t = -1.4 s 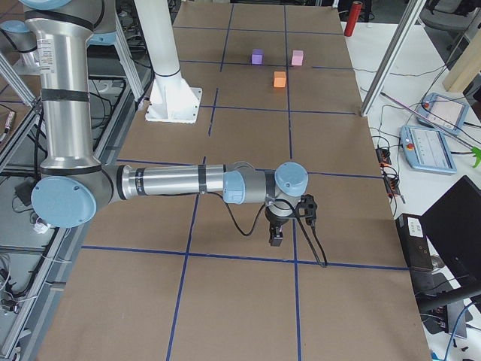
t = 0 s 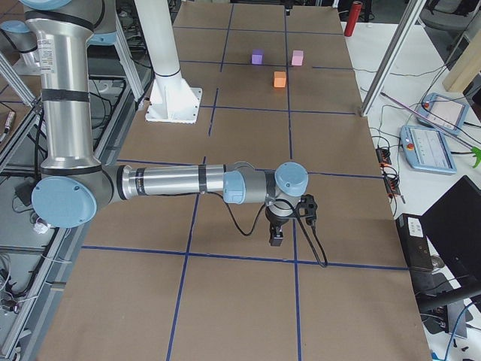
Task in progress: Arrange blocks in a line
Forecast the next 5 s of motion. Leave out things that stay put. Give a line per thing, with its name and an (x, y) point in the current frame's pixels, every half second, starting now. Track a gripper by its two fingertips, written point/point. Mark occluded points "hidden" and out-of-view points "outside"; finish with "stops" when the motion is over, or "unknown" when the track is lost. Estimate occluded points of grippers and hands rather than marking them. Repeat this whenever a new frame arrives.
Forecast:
orange block: (280, 79) (280, 79) (280, 79) (280, 79) (280, 78) (281, 73) (278, 55) stops
right gripper: (288, 15)/(288, 11) (283, 51)/(284, 46) (282, 69)/(282, 64) (281, 78)/(281, 72) (281, 81)/(281, 75) (281, 77)/(281, 71) (278, 58)/(278, 53) (278, 57)/(278, 52) (278, 56)/(279, 51) outside outside

